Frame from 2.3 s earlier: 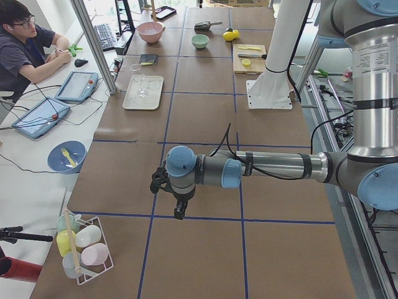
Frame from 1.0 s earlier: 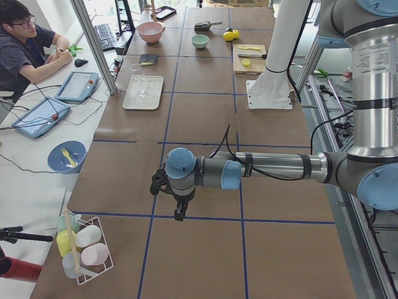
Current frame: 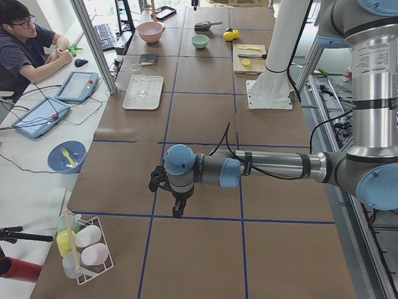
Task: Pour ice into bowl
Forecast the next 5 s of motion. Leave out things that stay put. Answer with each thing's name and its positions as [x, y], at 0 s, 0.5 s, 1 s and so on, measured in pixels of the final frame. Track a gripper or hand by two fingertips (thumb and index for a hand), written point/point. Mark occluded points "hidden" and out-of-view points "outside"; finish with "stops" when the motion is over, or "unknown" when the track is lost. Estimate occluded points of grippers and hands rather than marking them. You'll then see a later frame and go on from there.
green bowl: [200, 41] [200, 41] [200, 41] [200, 41] [202, 41] [200, 48] [197, 55] [195, 64] [195, 81] [195, 94] [196, 97]
robot's right gripper: [195, 13]/[193, 9] [196, 26]/[193, 22] [199, 39]/[199, 35] [203, 40]/[203, 37] [202, 39]/[202, 39] [198, 39]/[198, 39] [195, 48]/[195, 48] [196, 60]/[195, 60] [194, 78]/[194, 77] [196, 90]/[196, 89] [197, 91]/[197, 91]

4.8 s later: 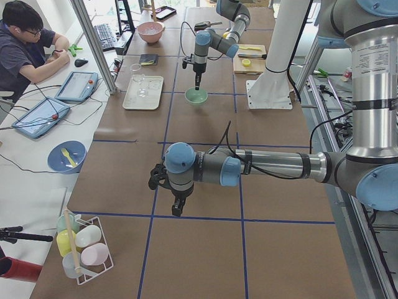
hand on the left: [62, 50]/[67, 52] [62, 50]/[67, 52] [63, 50]/[68, 52] [63, 51]/[68, 52] [62, 51]/[67, 52] [62, 51]/[67, 52] [62, 51]/[67, 52] [56, 43]/[58, 41] [42, 24]/[37, 18] [40, 26]/[35, 19] [38, 27]/[33, 20]
hand on the right: [56, 50]/[61, 52] [56, 50]/[61, 52] [56, 50]/[60, 52] [56, 50]/[60, 52] [56, 50]/[60, 52] [55, 51]/[59, 53] [55, 51]/[59, 53] [52, 55]/[55, 58] [47, 63]/[49, 68] stops
robot's left gripper: [180, 212]/[187, 190] [180, 212]/[187, 191] [181, 214]/[188, 192] [180, 212]/[188, 191] [166, 200]/[176, 180] [147, 178]/[160, 161] [145, 163]/[159, 146] [154, 158]/[166, 141] [162, 158]/[170, 142] [171, 160]/[177, 144] [179, 166]/[183, 150]
robot's right gripper: [197, 91]/[197, 91] [197, 92]/[197, 90] [188, 86]/[189, 80] [175, 64]/[176, 57] [173, 40]/[172, 34] [181, 23]/[179, 17] [184, 18]/[182, 12] [186, 18]/[184, 12] stops

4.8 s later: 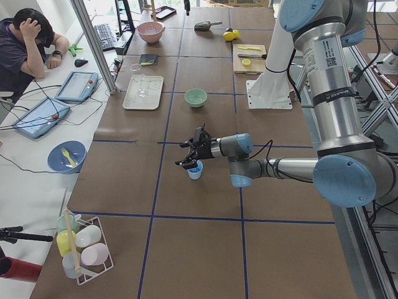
light blue cup: [194, 169] [194, 169] [194, 169] [194, 169] [194, 169] [194, 169] [194, 169] [194, 168] [194, 166] [194, 157] [194, 142]
hand on the left: [39, 27]/[35, 20] [35, 26]/[32, 20] [31, 26]/[28, 20] stops
robot's left gripper: [176, 163]/[180, 147] [183, 169]/[186, 153] [187, 171]/[189, 156] [190, 173]/[192, 158] [192, 174]/[194, 159] [192, 178]/[195, 163] [192, 178]/[194, 163] [192, 180]/[194, 165] [191, 177]/[192, 166] [190, 169]/[193, 159] [189, 146]/[194, 139]

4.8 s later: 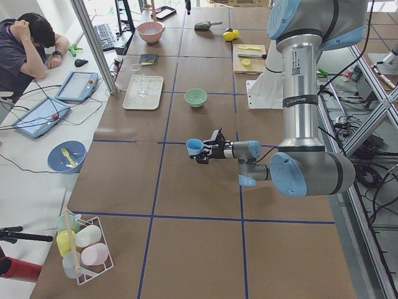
light blue cup: [195, 148] [192, 133] [190, 117] [189, 107] [188, 102] [187, 97] [186, 95] [185, 95] [186, 94] [188, 93] [186, 91]
robot's left gripper: [190, 156]/[194, 147] [186, 133]/[192, 127] [183, 117]/[189, 114] [181, 105]/[186, 105] [180, 97]/[185, 101] [181, 93]/[185, 101] [178, 92]/[182, 102] [179, 91]/[181, 101] [182, 89]/[183, 100] stops
robot's right gripper: [189, 17]/[188, 12] [192, 15]/[191, 9] [196, 11]/[195, 5] [198, 9]/[198, 4] [199, 9]/[199, 3] [200, 8]/[200, 3] [201, 7]/[201, 2] stops

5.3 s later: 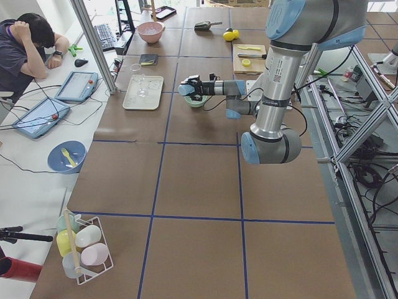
light blue cup: [185, 89] [178, 95] [177, 109] [180, 128] [180, 146] [176, 162] [180, 163] [184, 164] [187, 164] [189, 165] [190, 166]
robot's left gripper: [181, 85]/[183, 95] [173, 91]/[178, 99] [168, 109]/[176, 112] [175, 133]/[183, 128] [175, 158]/[180, 148] [172, 173]/[175, 162] [176, 177]/[178, 166] [182, 174]/[184, 164] [185, 173]/[187, 163] stops

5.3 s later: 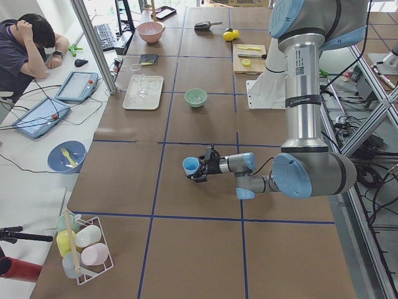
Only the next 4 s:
robot's left gripper: [187, 175]/[189, 165] [187, 174]/[191, 160] [186, 167]/[190, 152] [179, 164]/[185, 150] [162, 163]/[172, 151] [143, 170]/[158, 159] [151, 196]/[162, 178] [166, 213]/[171, 191] [170, 214]/[174, 192]
robot's right gripper: [203, 7]/[203, 2] [203, 7]/[203, 2] [203, 7]/[203, 2] [203, 7]/[202, 2] [203, 7]/[203, 2] [201, 5]/outside [199, 4]/[198, 0] [195, 14]/[194, 11] [197, 37]/[195, 33]

